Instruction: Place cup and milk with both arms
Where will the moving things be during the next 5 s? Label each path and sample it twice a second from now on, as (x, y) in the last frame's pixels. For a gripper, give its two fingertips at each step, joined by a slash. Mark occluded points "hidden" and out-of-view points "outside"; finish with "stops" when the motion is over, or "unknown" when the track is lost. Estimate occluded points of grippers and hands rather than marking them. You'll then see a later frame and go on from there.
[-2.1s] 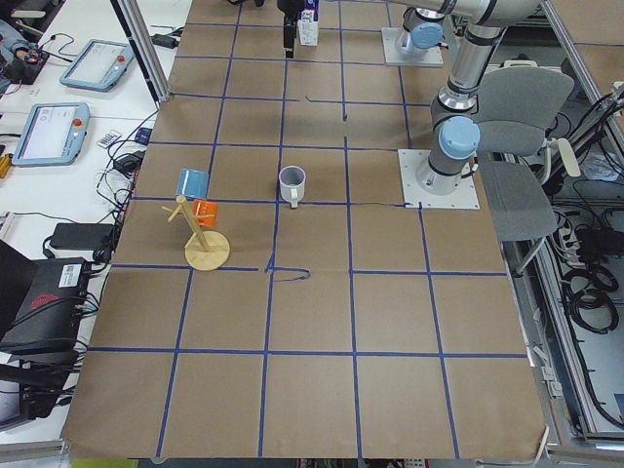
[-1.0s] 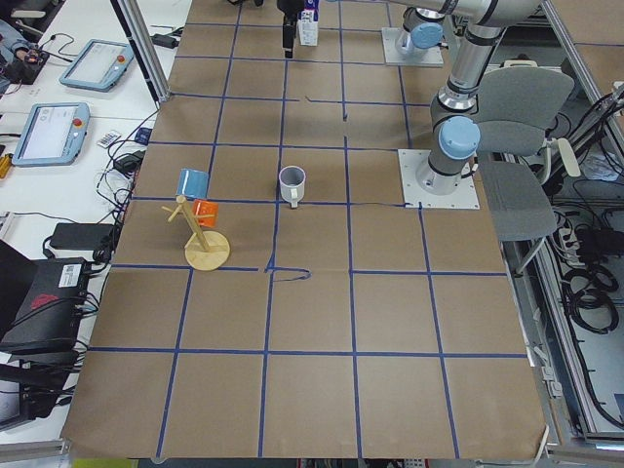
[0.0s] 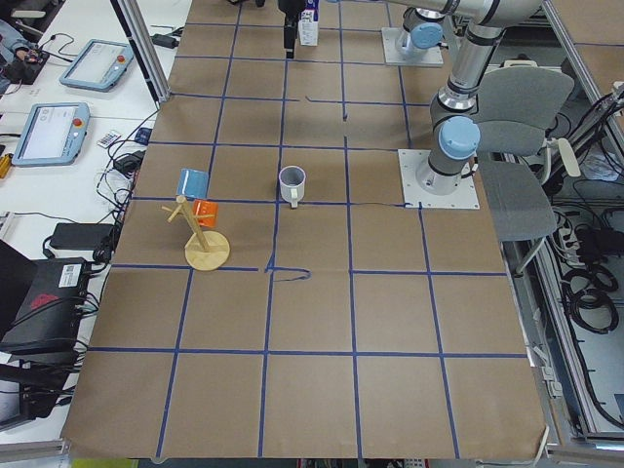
white mug: (292, 185) (292, 185) (292, 185) (292, 185) (292, 185) (292, 185) (292, 185) (288, 179) (279, 166) (276, 142) (275, 113)
right gripper: (290, 58)/(290, 53) (290, 61)/(290, 55) (289, 66)/(289, 59) (287, 75)/(287, 68) (285, 109)/(285, 102) (285, 162)/(285, 154) (288, 174)/(288, 165) (287, 170)/(287, 162) (278, 155)/(278, 149) (275, 131)/(275, 125) (274, 102)/(274, 97)

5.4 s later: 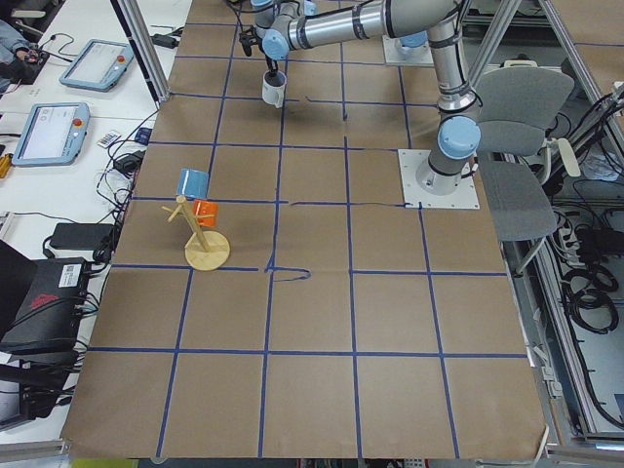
white mug: (274, 89) (265, 88) (260, 88) stops
blue and white milk carton: (307, 19) (301, 18) (295, 19) (286, 23) (277, 30) (268, 39) (259, 49) (260, 51) stops
right gripper: (273, 77)/(273, 72) (267, 77)/(267, 72) (261, 76)/(261, 70) (256, 72)/(256, 65) (264, 71)/(264, 64) (281, 73)/(281, 66) (299, 75)/(299, 68) (295, 75)/(295, 68) (291, 75)/(291, 68) stops
left gripper: outside outside outside (280, 8)/(280, 3) (275, 13)/(275, 8) (266, 23)/(266, 18) (257, 33)/(257, 27) (257, 36)/(257, 29) (257, 38)/(257, 31) (255, 39)/(256, 31) outside

